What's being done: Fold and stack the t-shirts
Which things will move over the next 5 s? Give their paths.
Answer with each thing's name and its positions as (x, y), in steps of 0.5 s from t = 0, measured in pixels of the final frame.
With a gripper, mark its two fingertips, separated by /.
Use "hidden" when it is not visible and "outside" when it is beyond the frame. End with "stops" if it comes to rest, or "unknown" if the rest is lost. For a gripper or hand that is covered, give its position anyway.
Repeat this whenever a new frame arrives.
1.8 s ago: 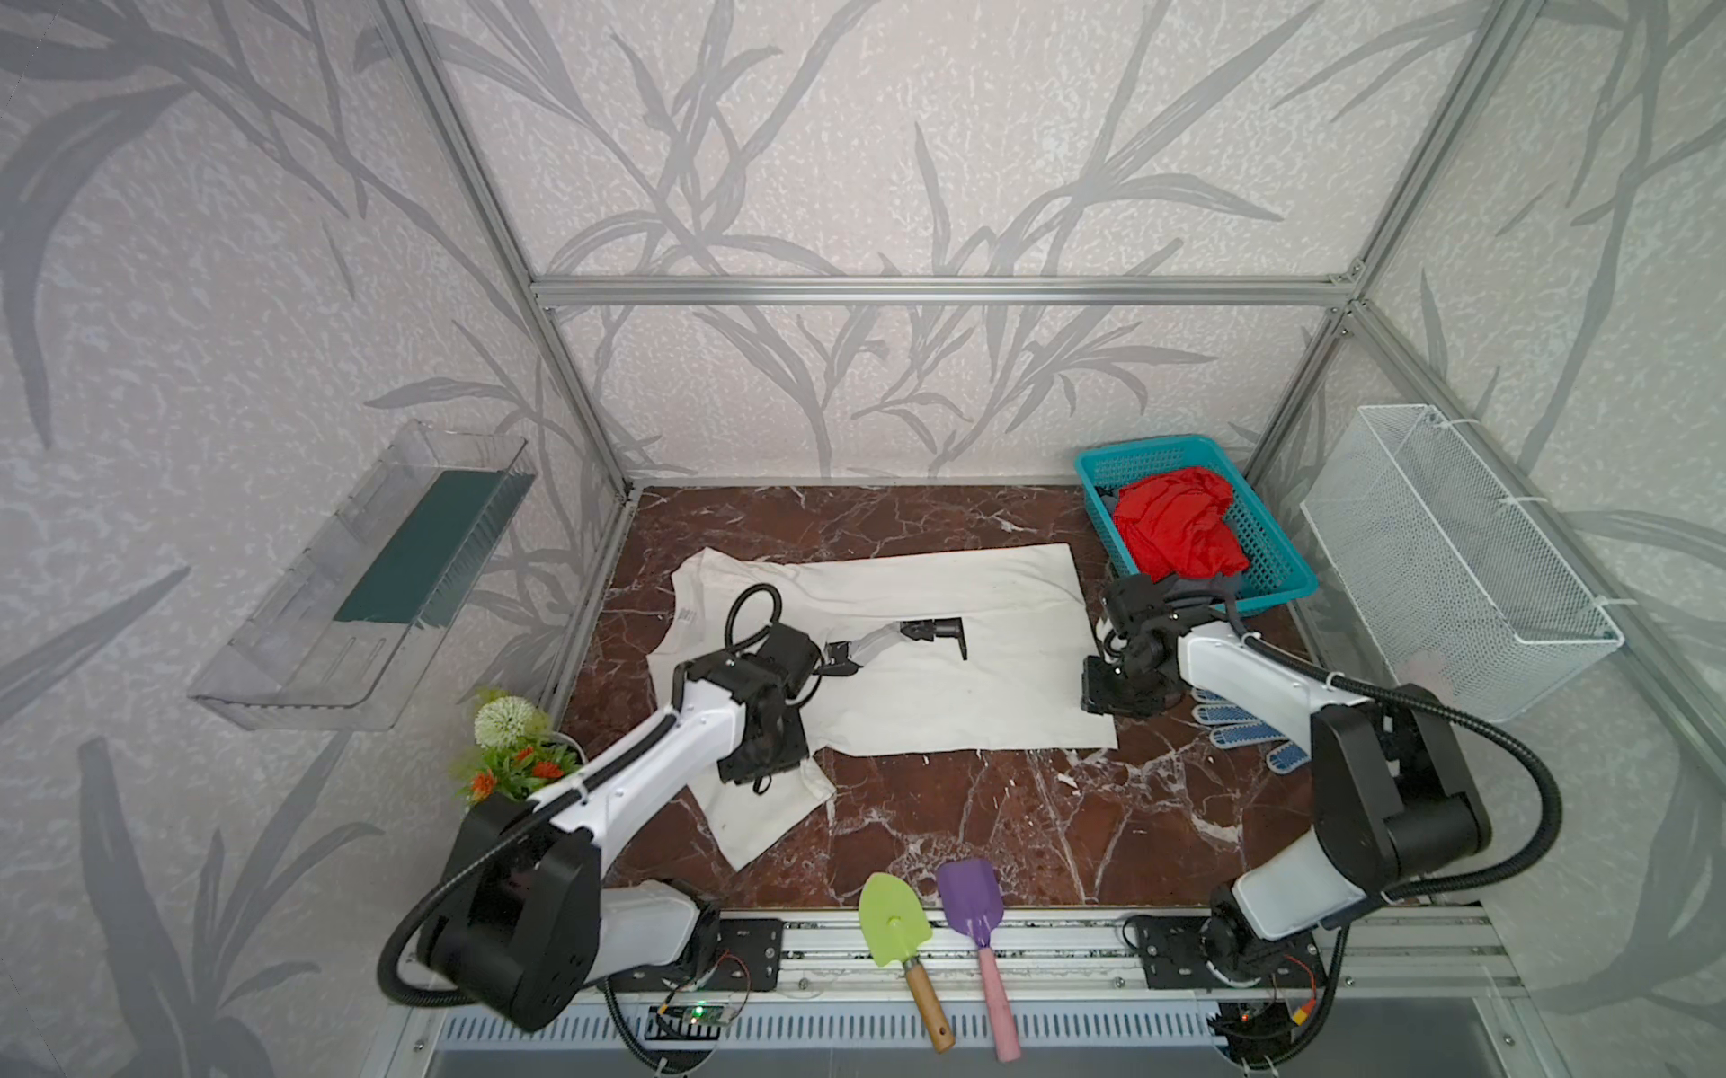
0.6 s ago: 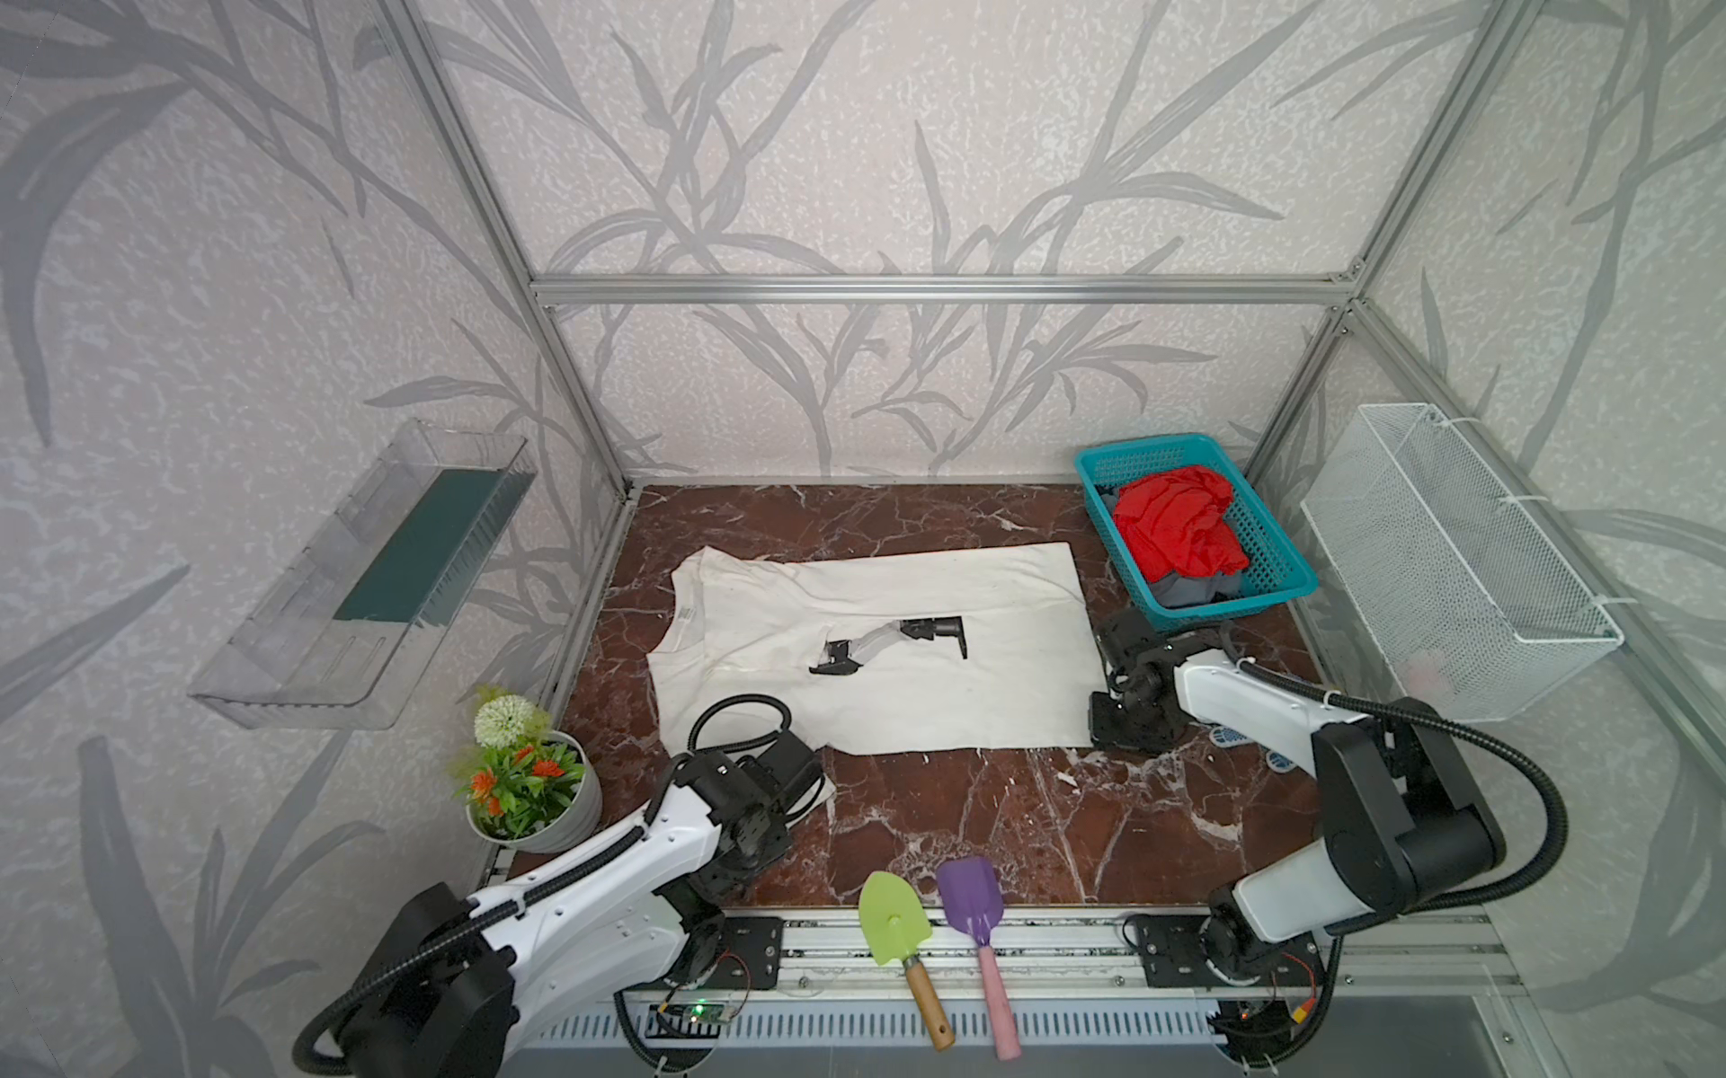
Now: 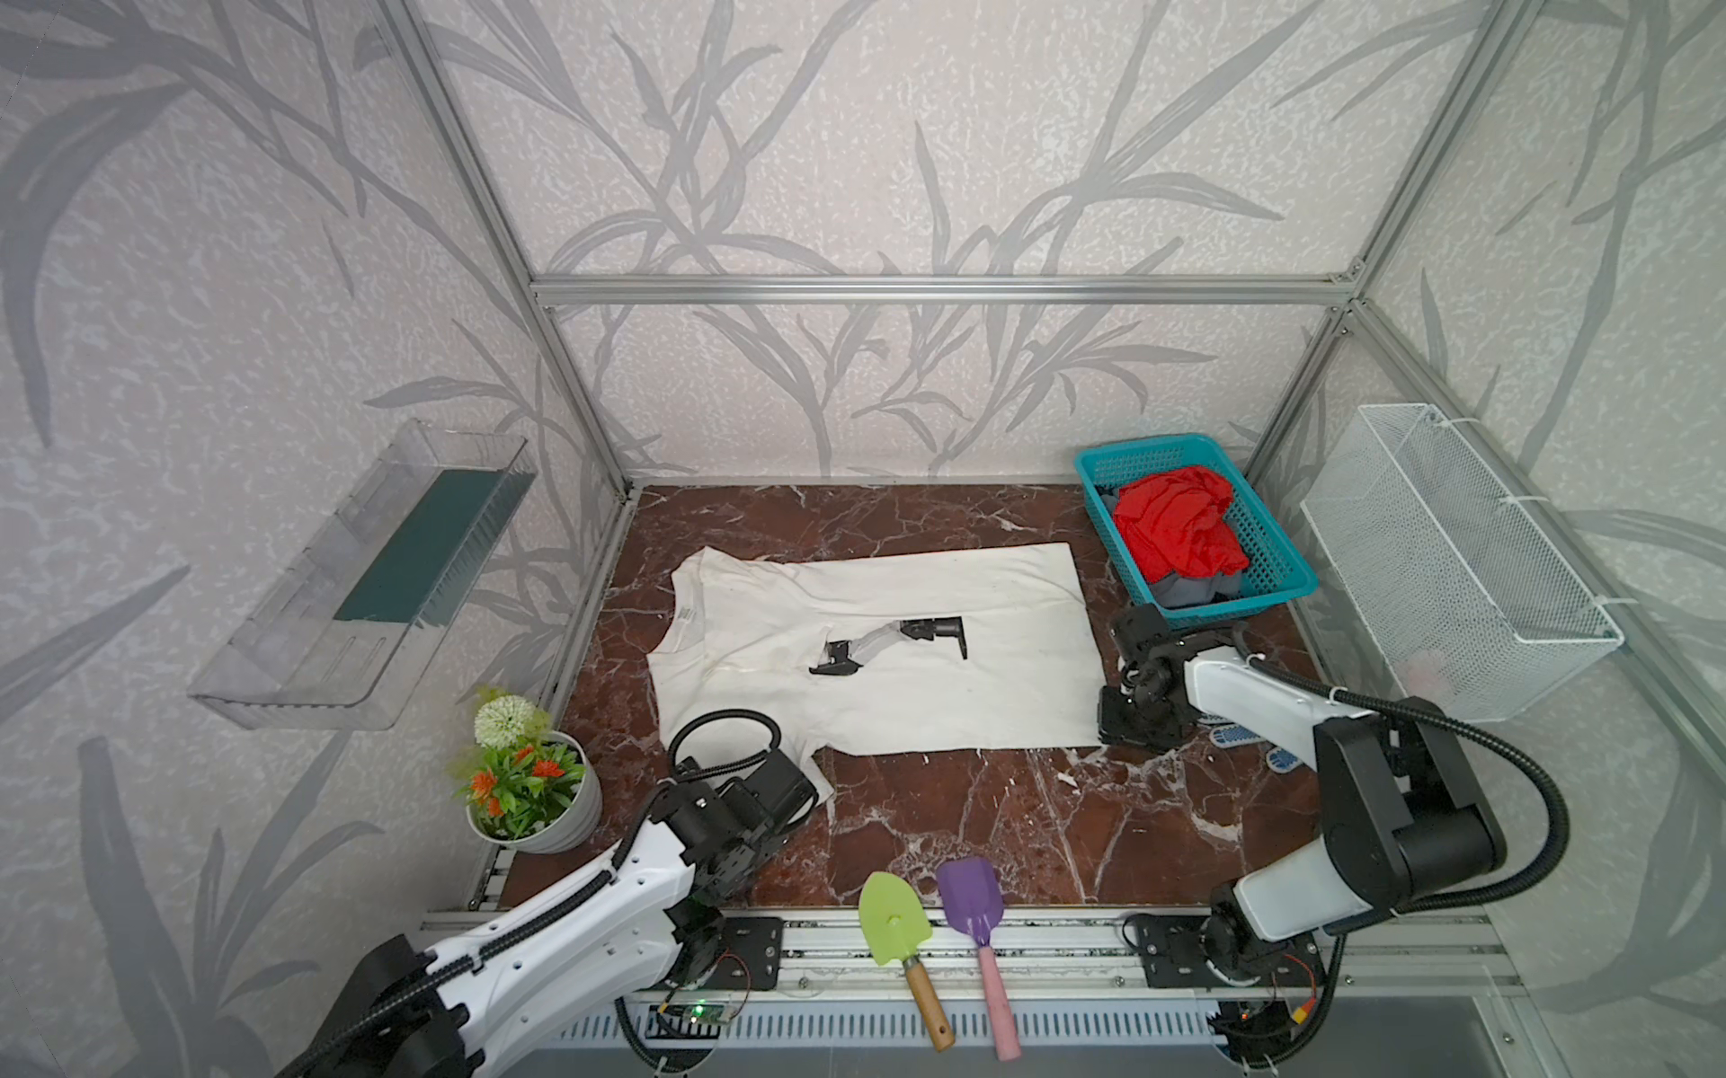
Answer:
white t-shirt: (868, 663) (868, 663) (871, 662) (871, 650) (873, 635) (879, 628) stops
robot's left gripper: (752, 846)/(753, 846) (743, 828)/(743, 828) (724, 798)/(724, 798) (702, 722)/(702, 722) (701, 619)/(701, 619) (702, 565)/(702, 565) (708, 566)/(717, 561) (729, 606)/(750, 595) (772, 628)/(795, 619) (785, 617)/(785, 617) (798, 557)/(799, 557)
robot's right gripper: (1103, 740)/(1129, 746) (1109, 737)/(1112, 737) (1124, 735)/(1126, 736) (1115, 670)/(1116, 671) (1102, 618)/(1104, 618) (1095, 591)/(1096, 591) (1088, 585)/(1099, 588) (1063, 608)/(1087, 611) (1074, 645)/(1097, 649) stops

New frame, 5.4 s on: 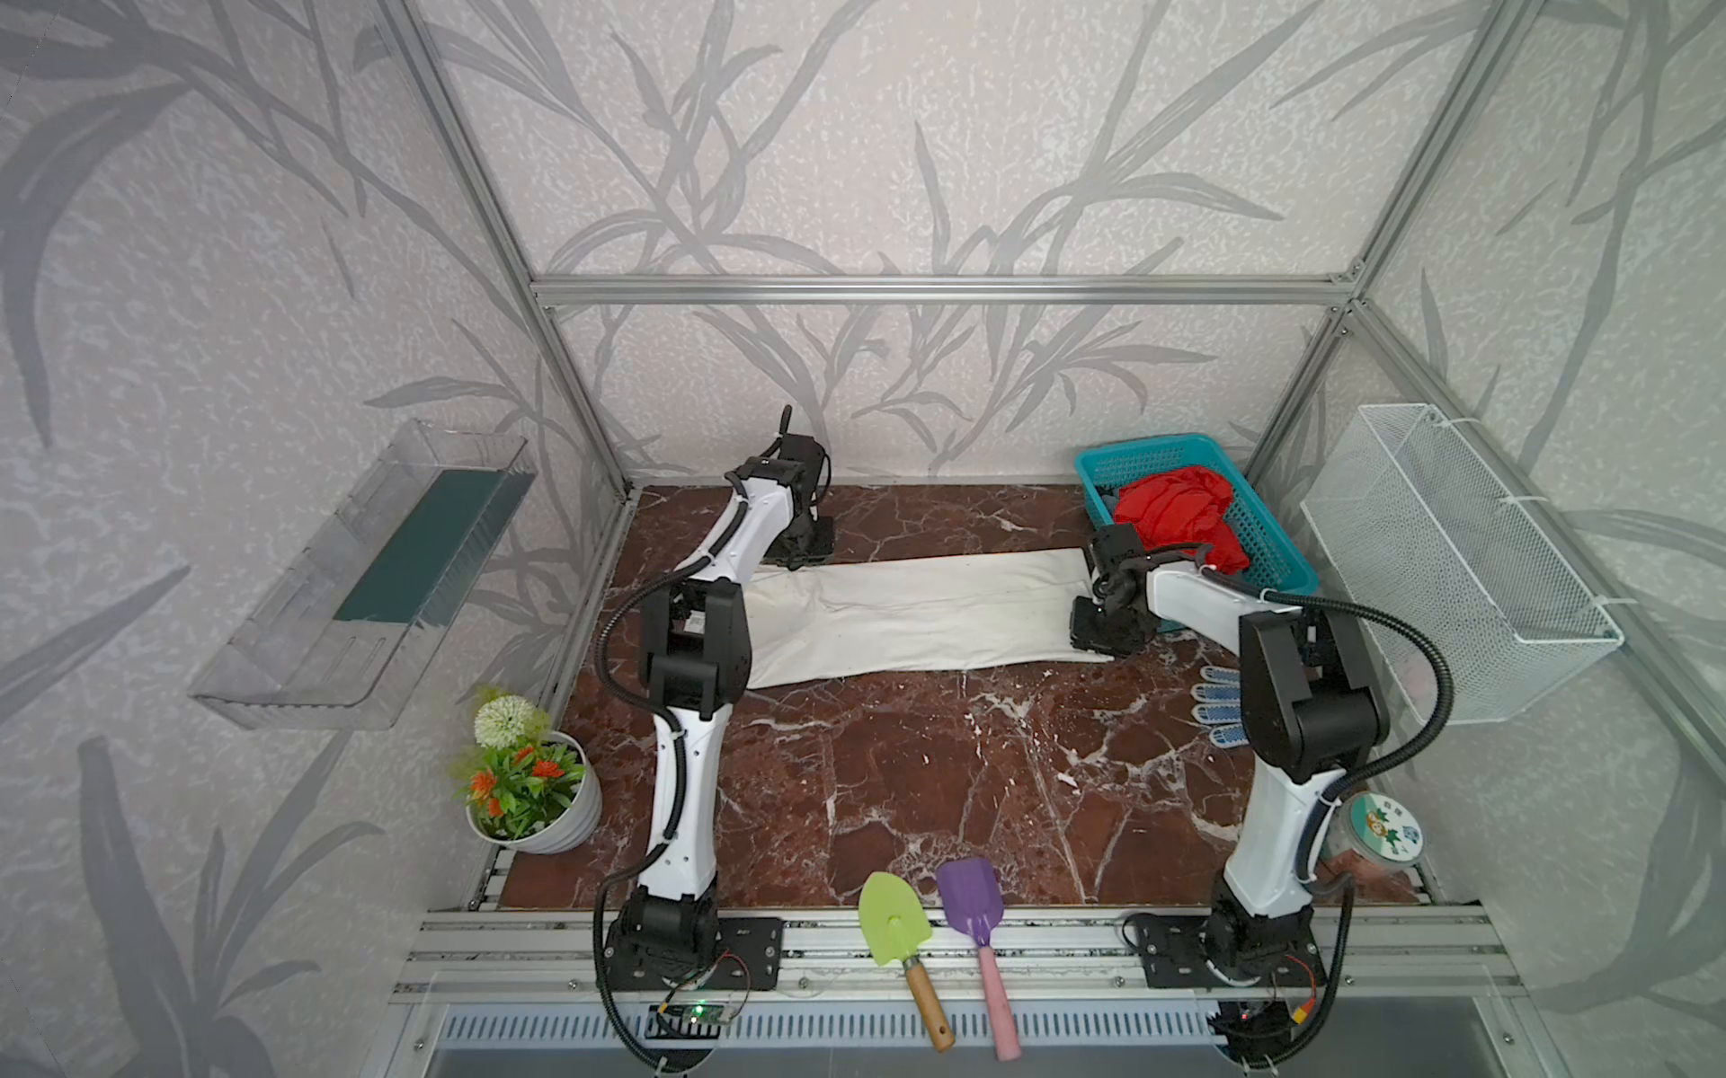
robot's left gripper: (802, 557)/(819, 556) (750, 591)/(762, 586) (762, 558)/(772, 554) (741, 572)/(753, 567) (749, 585)/(760, 580) (757, 570)/(767, 565) (752, 558)/(763, 554) (795, 576)/(804, 573) (802, 578)/(814, 574) (769, 604)/(784, 599) (776, 581)/(789, 576)
robot's right gripper: (1077, 645)/(1099, 650) (1081, 639)/(1103, 643) (1072, 637)/(1094, 641) (1054, 598)/(1076, 601) (1045, 607)/(1067, 610) (1051, 616)/(1073, 619) (1053, 622)/(1075, 625) (1053, 621)/(1074, 624) (1059, 638)/(1080, 642) (1059, 642)/(1080, 647) (1025, 693)/(1047, 694)

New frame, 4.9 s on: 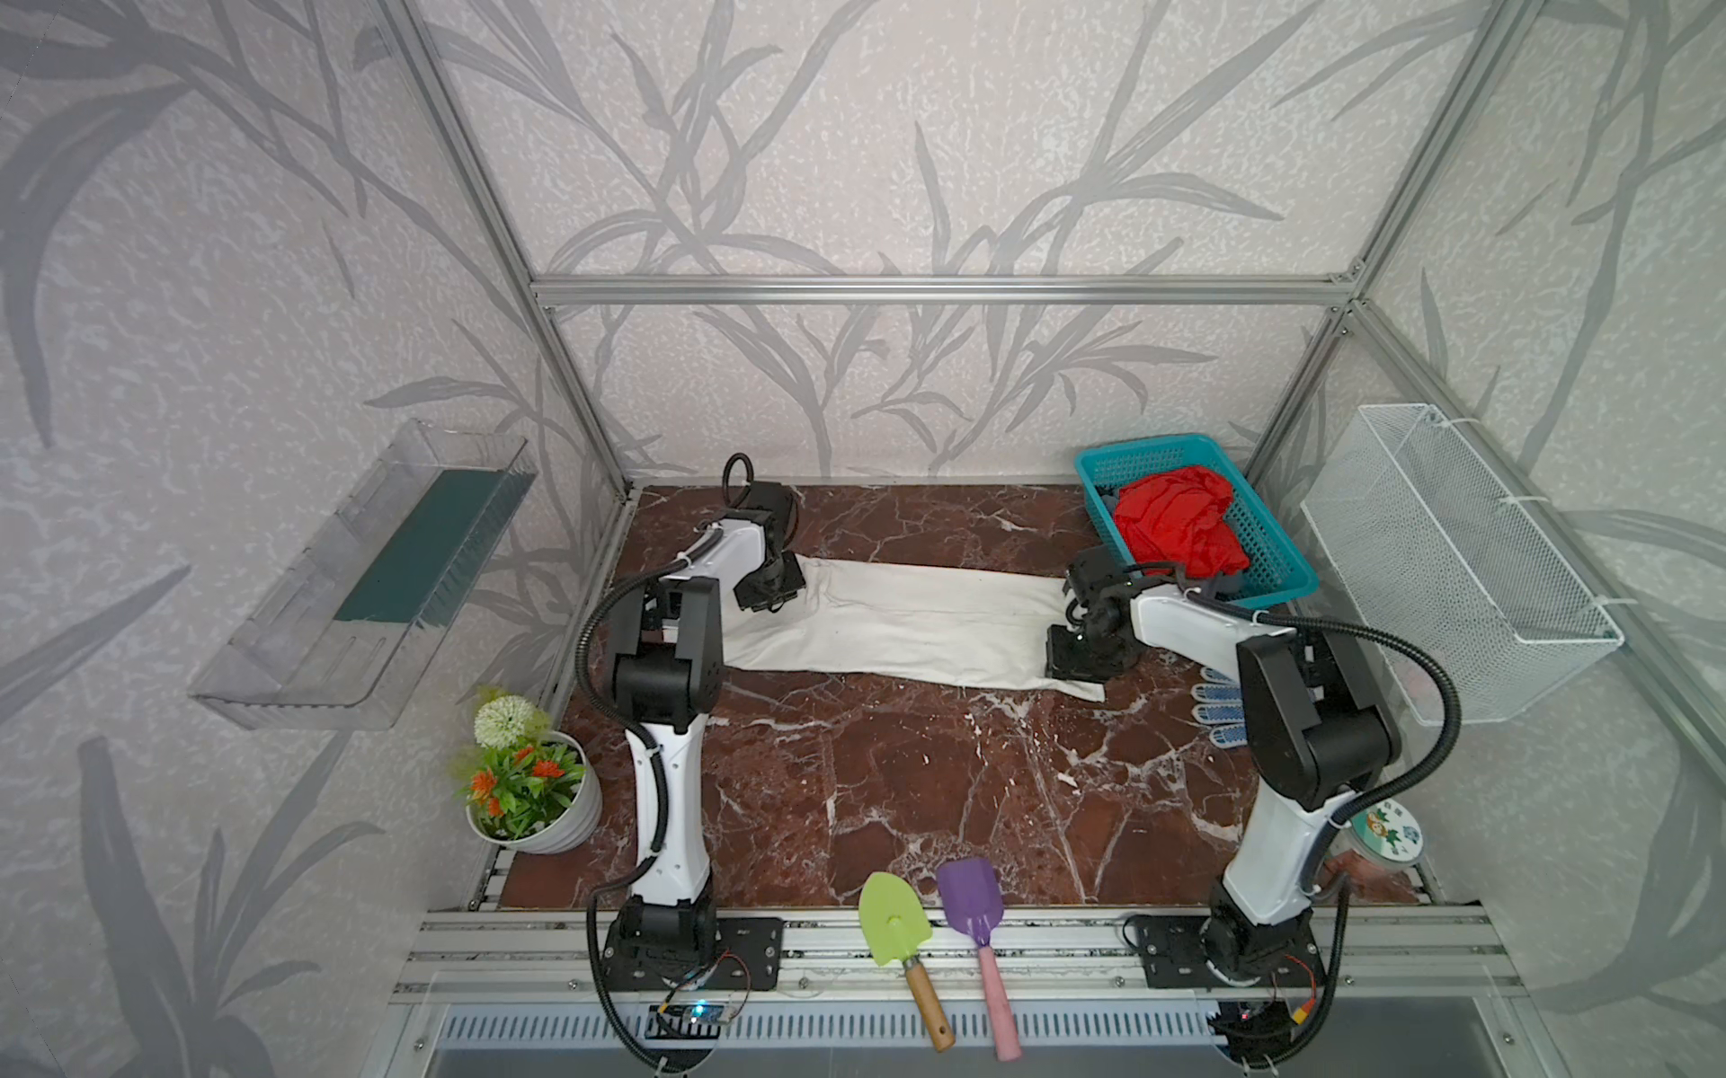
white t-shirt: (882, 623) (891, 622) (904, 646) stops
robot's left gripper: (771, 597)/(785, 591) (820, 513)/(832, 507) (829, 508)/(844, 502) (825, 578)/(841, 573) (831, 565)/(846, 561) (863, 545)/(878, 540) (837, 579)/(853, 574) (818, 632)/(838, 627) (819, 799)/(845, 789) (839, 812)/(864, 802) (849, 814)/(869, 806)
robot's right gripper: (1045, 678)/(1066, 681) (925, 771)/(946, 767) (933, 680)/(954, 679) (985, 692)/(1005, 693) (973, 717)/(992, 717) (935, 748)/(954, 746) (946, 748)/(966, 746) (993, 759)/(1028, 757) (993, 788)/(1029, 788) (985, 783)/(1009, 784) (984, 799)/(1000, 799)

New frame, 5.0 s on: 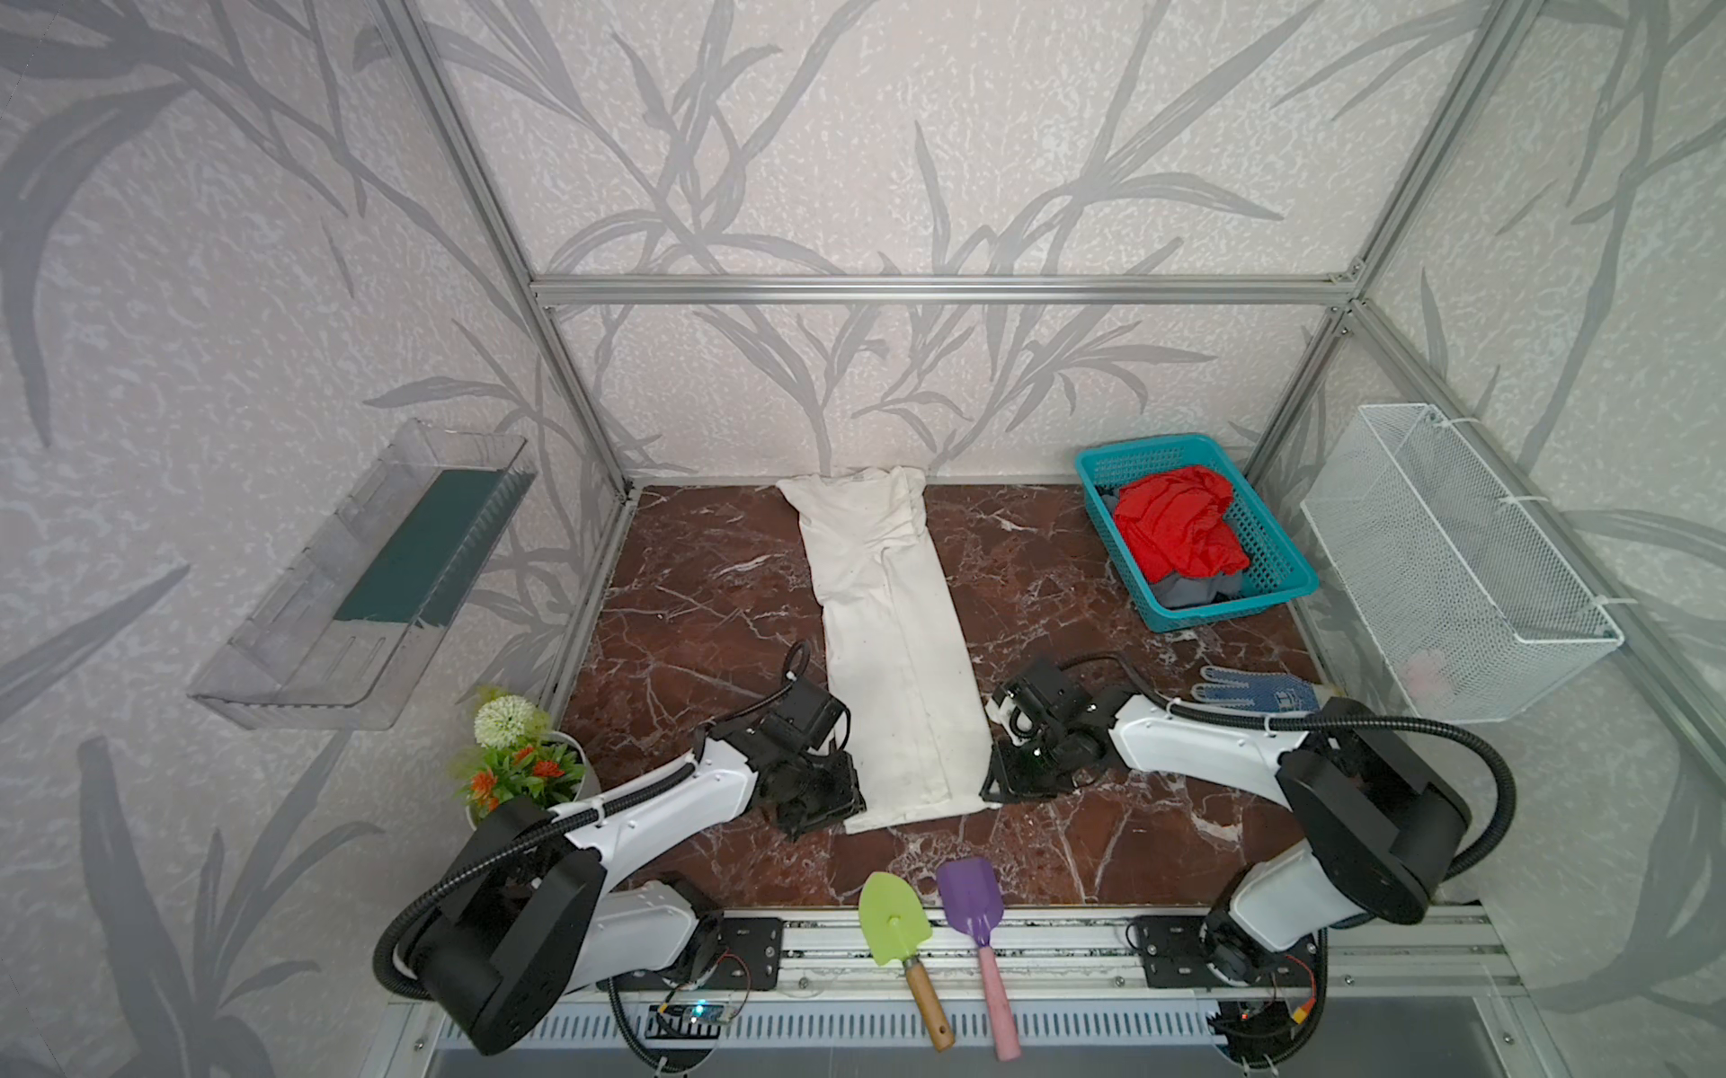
white t-shirt: (898, 658) (899, 661) (902, 673) (897, 664) (891, 641) (886, 622) stops
robot's left gripper: (849, 814)/(869, 806) (865, 818)/(865, 818) (860, 834)/(860, 834) (852, 817)/(852, 817) (851, 775)/(851, 775) (833, 709)/(833, 709) (825, 642)/(825, 642) (831, 634)/(831, 634) (827, 616)/(834, 614) (860, 644)/(875, 641) (873, 618)/(886, 616)
robot's right gripper: (984, 799)/(1000, 799) (998, 804)/(999, 804) (1021, 810)/(1023, 810) (1015, 787)/(1017, 787) (1008, 730)/(1010, 730) (984, 675)/(986, 675) (963, 623)/(965, 623) (960, 622)/(962, 622) (946, 601)/(961, 602) (947, 650)/(959, 650) (949, 695)/(957, 695)

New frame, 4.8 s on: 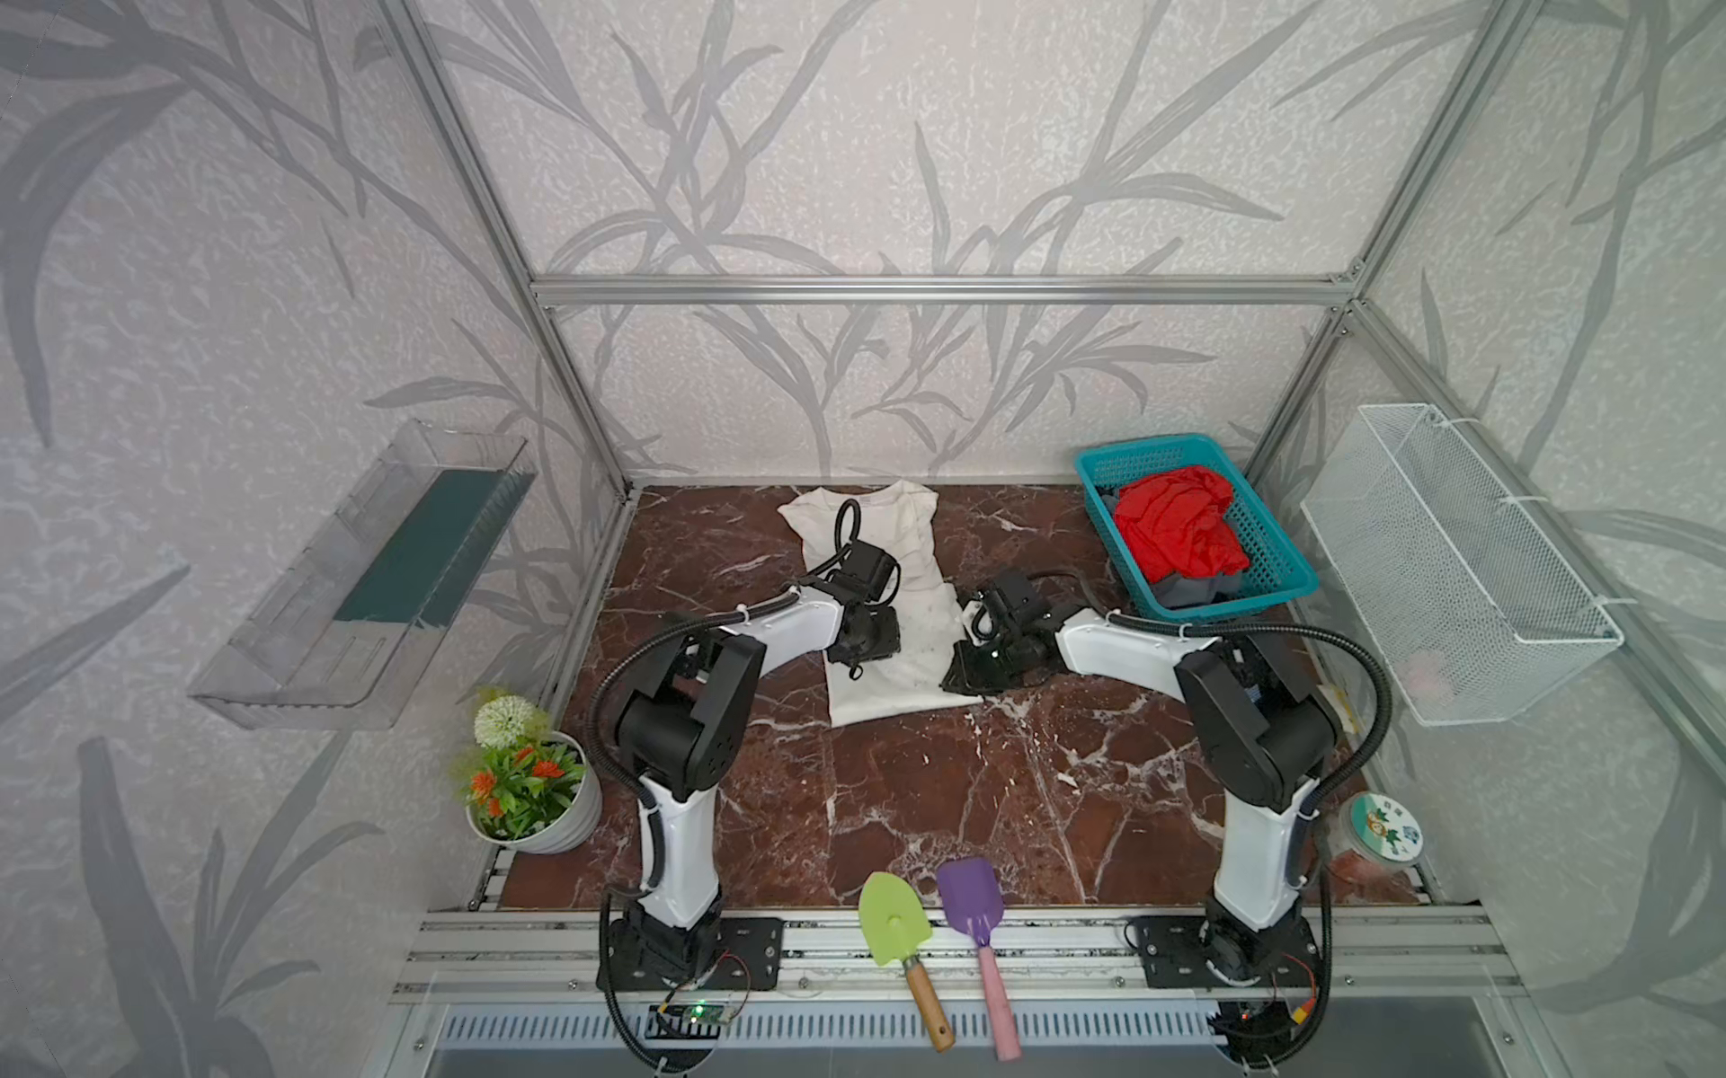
robot's left gripper: (875, 643)/(888, 640) (849, 621)/(860, 618) (839, 660)/(851, 656) (842, 646)/(862, 641) (843, 625)/(893, 603) (845, 632)/(890, 603) (825, 632)/(866, 602) (820, 644)/(866, 619) (885, 710)/(936, 700) (898, 710)/(944, 698) (873, 740)/(919, 729)
robot's right gripper: (943, 687)/(952, 687) (952, 697)/(959, 697) (971, 745)/(978, 745) (945, 648)/(961, 648) (933, 616)/(980, 620) (901, 600)/(940, 612) (890, 593)/(928, 607) (917, 608)/(959, 617) (921, 686)/(962, 698) stops

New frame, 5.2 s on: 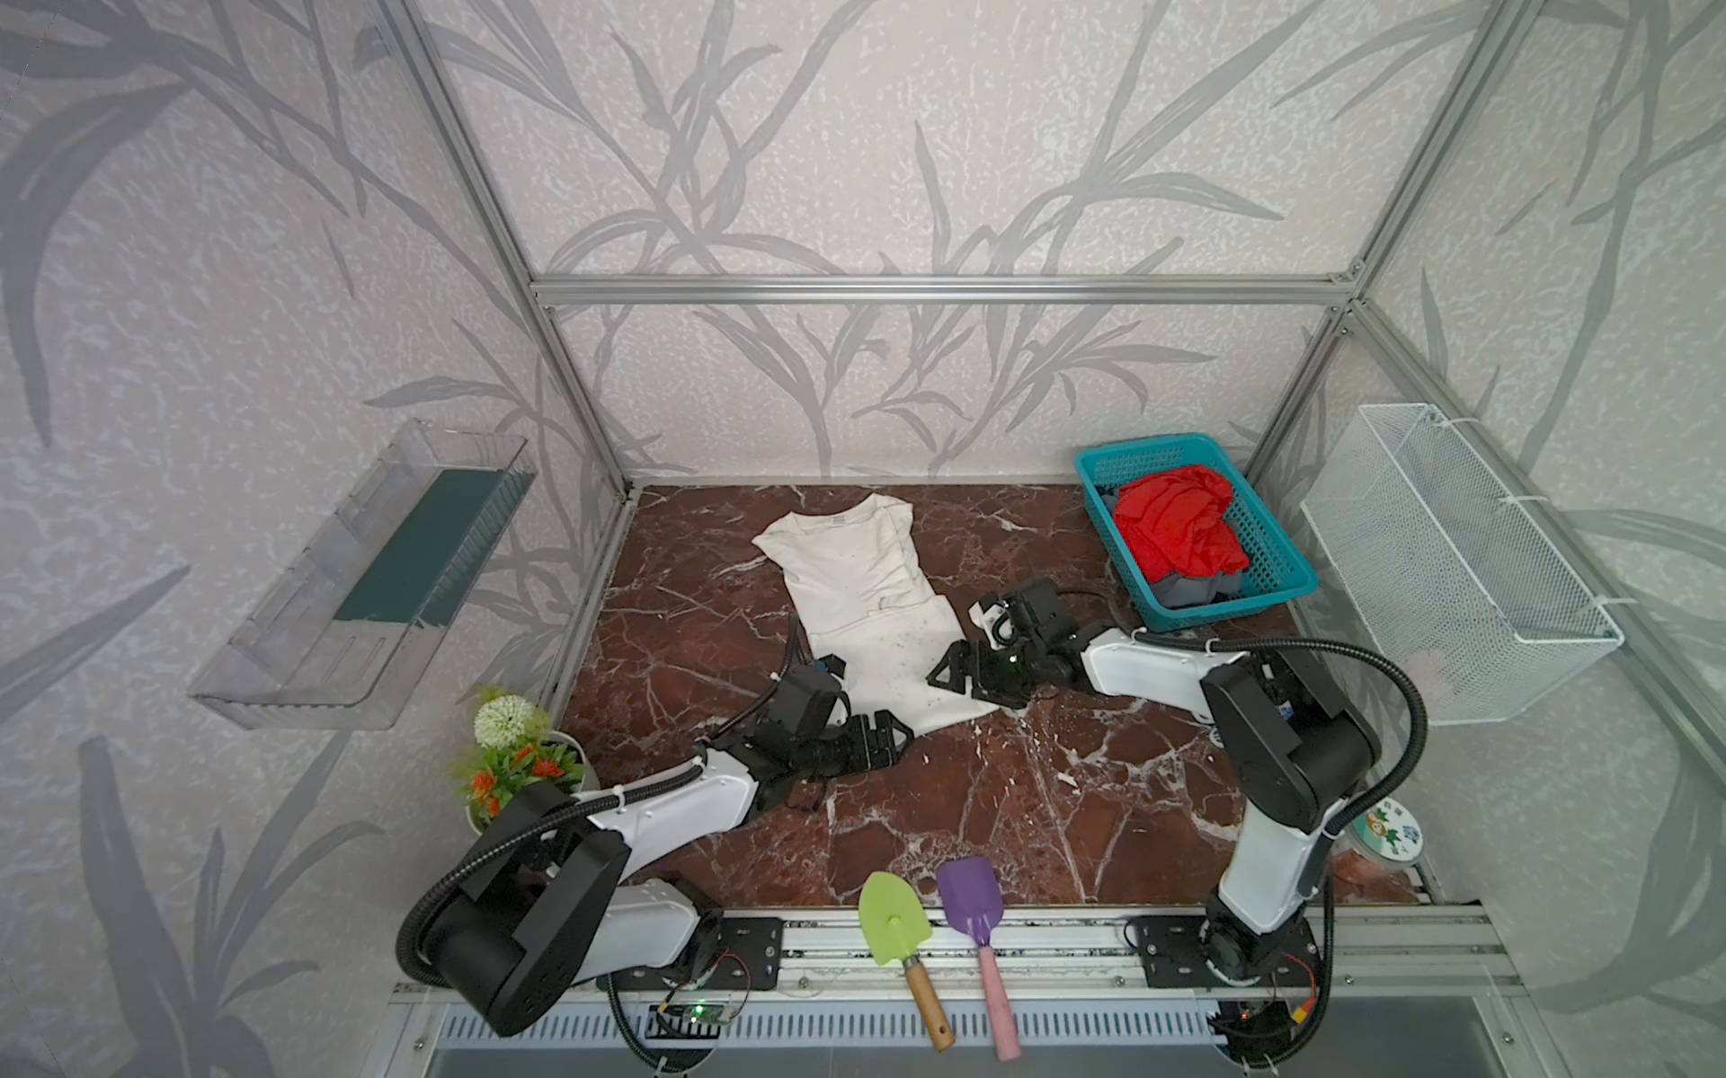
white t-shirt: (882, 625) (882, 625) (883, 627) (885, 632) (887, 636) (887, 636) (887, 636) (887, 636) (887, 636) (881, 657) (876, 668)
robot's left gripper: (867, 747)/(913, 736) (861, 753)/(909, 744) (862, 754)/(910, 748) (850, 772)/(899, 765) (823, 760)/(876, 751) (796, 770)/(841, 751) (827, 770)/(859, 754) (880, 772)/(910, 759) (898, 774)/(904, 772) (851, 796)/(851, 796) (833, 810)/(833, 810)
robot's right gripper: (932, 680)/(973, 694) (893, 699)/(936, 710) (881, 706)/(921, 722) (914, 708)/(950, 726) (975, 693)/(1018, 709) (1000, 712)/(1046, 724) (1010, 727)/(1052, 735) (1012, 705)/(1042, 710) (1013, 705)/(1035, 707) (1013, 722)/(1039, 722) (976, 784)/(1002, 781)

